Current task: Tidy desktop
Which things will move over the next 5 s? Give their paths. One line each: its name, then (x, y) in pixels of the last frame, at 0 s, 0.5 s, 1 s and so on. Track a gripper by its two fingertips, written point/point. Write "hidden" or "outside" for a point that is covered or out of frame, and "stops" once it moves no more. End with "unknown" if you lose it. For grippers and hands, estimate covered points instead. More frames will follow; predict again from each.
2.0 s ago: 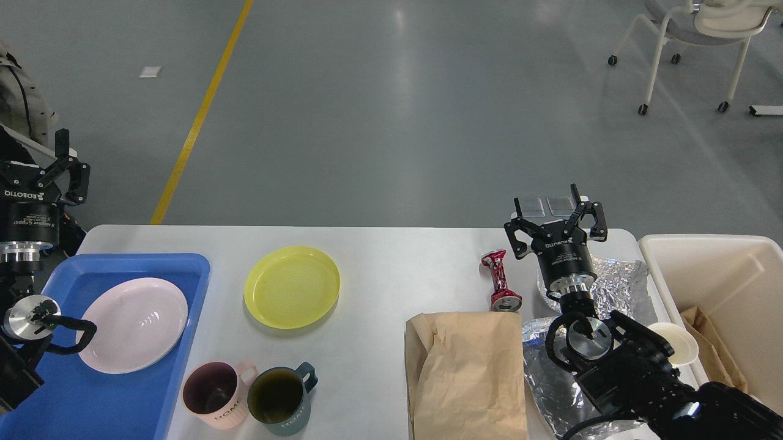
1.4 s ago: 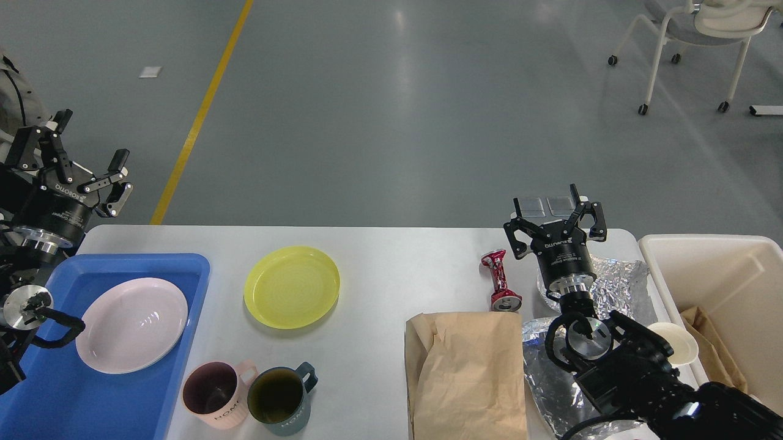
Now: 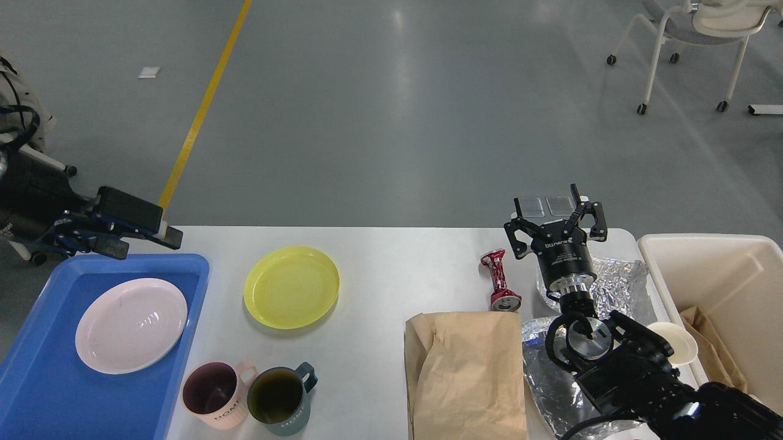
pink mug: (218, 394) (218, 394) (218, 394) (218, 395) (210, 401) (168, 345) (27, 376) (17, 411) (30, 395) (29, 398) (29, 402)
robot's left gripper: (180, 256)/(130, 259) (195, 354)/(149, 342) (200, 378)/(171, 363) (198, 385)/(185, 376) (190, 383)/(190, 383) (130, 325)/(130, 325) outside outside outside (18, 354)/outside (130, 217)/(107, 198)

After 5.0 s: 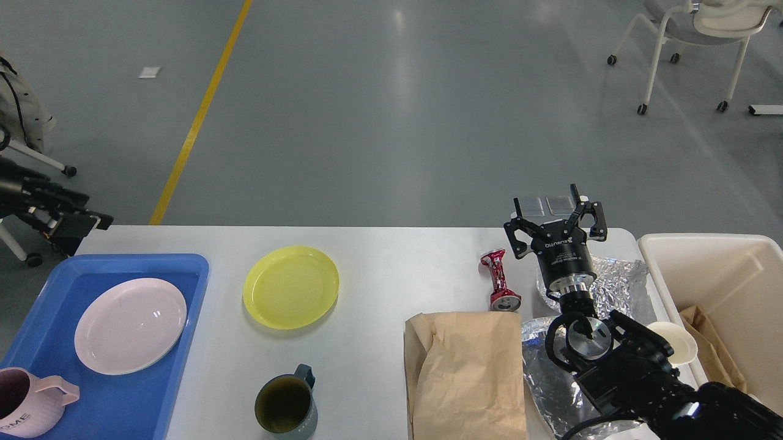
dark teal mug: (288, 405) (288, 405) (288, 405) (288, 405) (288, 405) (288, 405) (287, 405) (284, 406) (274, 404) (168, 360) (101, 371)
robot's left gripper: (141, 218)/(118, 199) (259, 327)/(241, 308) (253, 366)/(234, 344) (237, 391)/(213, 375) (248, 388)/(225, 377) (268, 391)/(247, 386) (268, 395)/(248, 391) (263, 400)/(257, 399) (257, 400)/(257, 400) (168, 331)/(168, 331) (75, 367)/(75, 367)

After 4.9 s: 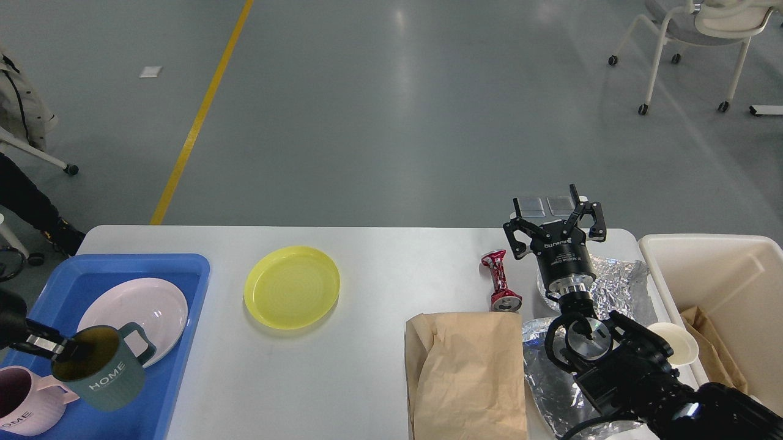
dark teal mug: (104, 367) (92, 386) (80, 406) (75, 413) stops
robot's left gripper: (81, 349)/(81, 349) (45, 381)/(45, 381) (62, 396)/(44, 388) (70, 322)/(44, 316) (105, 211)/(79, 209) (116, 189)/(90, 190) (113, 175)/(87, 178) (102, 165)/(75, 169) (134, 166)/(109, 169) (203, 252)/(178, 248) (215, 280)/(189, 283)

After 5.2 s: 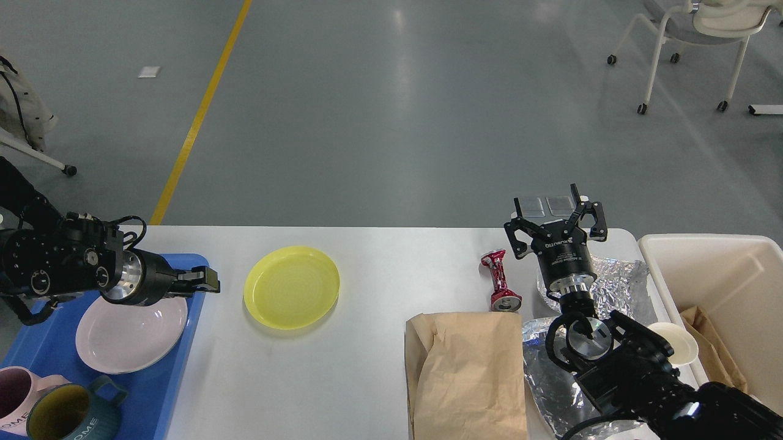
yellow plate: (292, 287) (292, 287) (292, 287) (292, 287) (290, 289) (287, 291) (247, 283) (101, 264) (101, 307) (113, 315) (120, 320)
robot's left gripper: (215, 288)/(189, 293) (232, 290)/(209, 299) (241, 288)/(220, 298) (246, 295)/(237, 300) (241, 303)/(236, 306) (247, 311)/(247, 311) (198, 293)/(198, 293) (26, 273)/(26, 273) (43, 313)/(43, 313) (71, 310)/(39, 320) (68, 211)/(29, 230)

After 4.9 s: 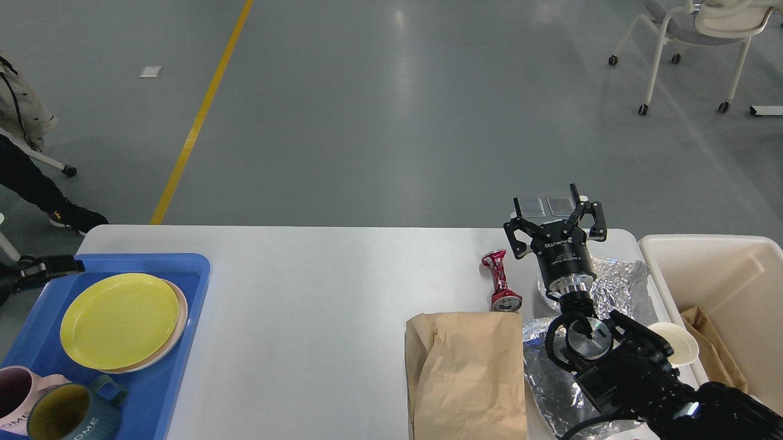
robot's left gripper: (73, 240)/(31, 257) (28, 38)/(55, 91) (88, 46)/(134, 97) (132, 54)/(177, 101) (157, 86)/(199, 129) (165, 164)/(209, 197) stops
robot's right gripper: (569, 184)/(518, 197) (569, 184)/(518, 197) (569, 184)/(518, 197) (569, 184)/(518, 197) (569, 184)/(518, 197) (569, 184)/(518, 197) (569, 184)/(518, 197) (569, 184)/(518, 197) (569, 184)/(518, 197) (561, 154)/(509, 168) outside

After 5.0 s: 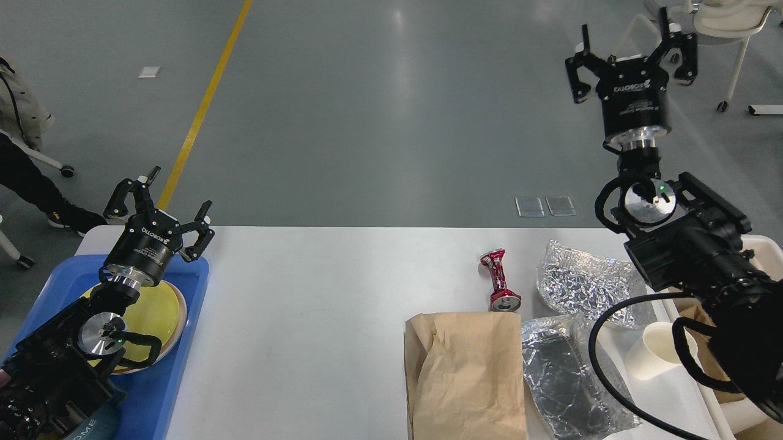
brown paper bag: (466, 379) (466, 379) (466, 379) (466, 379) (466, 379) (466, 379) (466, 379) (466, 379) (466, 379) (478, 340) (494, 285)
silver foil bag: (579, 378) (579, 378) (579, 378) (579, 378) (579, 378) (579, 378) (579, 378) (579, 378) (579, 378) (586, 380) (597, 384)
robot's right gripper: outside/(600, 1) (680, 24)/(610, 44) (703, 16)/(632, 33) outside/(602, 19) outside/(534, 34) (553, 228)/(614, 229) (517, 300)/(570, 321) (493, 373)/(546, 384) (491, 362)/(531, 370) (502, 363)/(502, 363) (533, 309)/(533, 309)

